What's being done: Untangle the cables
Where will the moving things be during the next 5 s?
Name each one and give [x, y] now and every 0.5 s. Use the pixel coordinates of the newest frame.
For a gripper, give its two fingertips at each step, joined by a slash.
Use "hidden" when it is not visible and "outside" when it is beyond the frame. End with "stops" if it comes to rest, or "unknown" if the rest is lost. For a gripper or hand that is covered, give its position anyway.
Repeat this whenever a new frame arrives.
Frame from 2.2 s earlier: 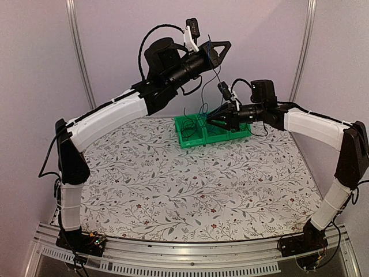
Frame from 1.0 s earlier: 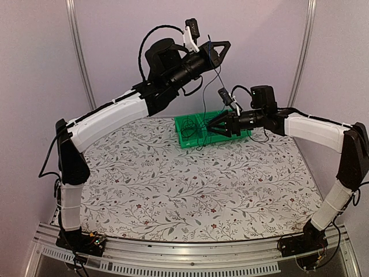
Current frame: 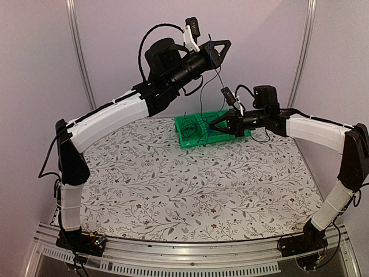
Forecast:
long dark blue cable: [209, 103] [207, 88] [170, 79] [178, 73] [199, 76] [203, 83] [202, 94] [205, 92] [204, 91] [214, 87] [207, 74]
robot's left gripper: [229, 43]/[229, 43] [222, 32]/[222, 32] outside [191, 1]/[191, 1] [213, 25]/[213, 25] [221, 32]/[221, 32] [224, 30]/[224, 30] [226, 30]/[226, 30] [226, 29]/[226, 29] [224, 27]/[224, 27] outside
robot's right gripper: [211, 126]/[211, 126] [226, 125]/[226, 125] [248, 140]/[248, 140] [237, 128]/[239, 127] [227, 109]/[226, 104] [212, 117]/[211, 112] [210, 122]/[211, 118] [211, 121]/[212, 115] [209, 119]/[210, 115] [221, 131]/[221, 131] [245, 145]/[245, 145]

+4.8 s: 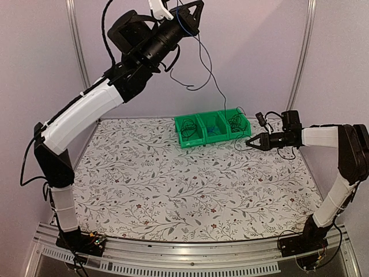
long dark blue cable: [210, 74] [202, 75] [189, 82] [183, 96] [191, 108] [191, 109] [191, 106] [189, 117] [186, 124] [186, 126] [186, 128]
robot's left gripper: [201, 4]/[201, 4] outside outside [188, 45]/[188, 45] [195, 74]/[195, 74] [199, 79]/[199, 79] [197, 62]/[197, 62] [191, 102]/[191, 102] [184, 100]/[184, 100] [184, 106]/[184, 106] [184, 108]/[184, 108]
robot's right gripper: [246, 144]/[246, 144] [247, 147]/[247, 147] [248, 140]/[248, 140] [223, 117]/[224, 117] [205, 113]/[205, 113] [203, 112]/[203, 112] [204, 96]/[204, 96] [197, 110]/[197, 110] [190, 122]/[191, 121] [193, 125]/[197, 121] [187, 120]/[190, 114]

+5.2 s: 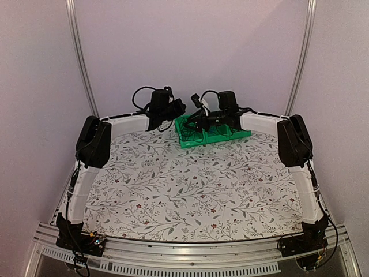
long dark blue cable: [186, 128] [186, 128] [187, 125] [187, 126] [187, 125] [188, 120] [189, 124] [189, 126] [189, 126] [189, 128] [189, 129]
robot's left gripper: [184, 107]/[184, 107] [183, 107]/[185, 106] [177, 113]/[182, 111] [173, 108]/[180, 102] [175, 111]/[181, 107] [173, 124]/[184, 119] [168, 107]/[183, 100] [149, 109]/[165, 101] stops
robot's right gripper: [185, 125]/[188, 120] [186, 117]/[186, 117] [189, 107]/[189, 107] [190, 115]/[190, 115] [190, 111]/[190, 111] [198, 96]/[198, 96] [198, 107]/[198, 107] [191, 115]/[191, 115] [193, 105]/[193, 105] [196, 119]/[196, 119] [192, 117]/[192, 117]

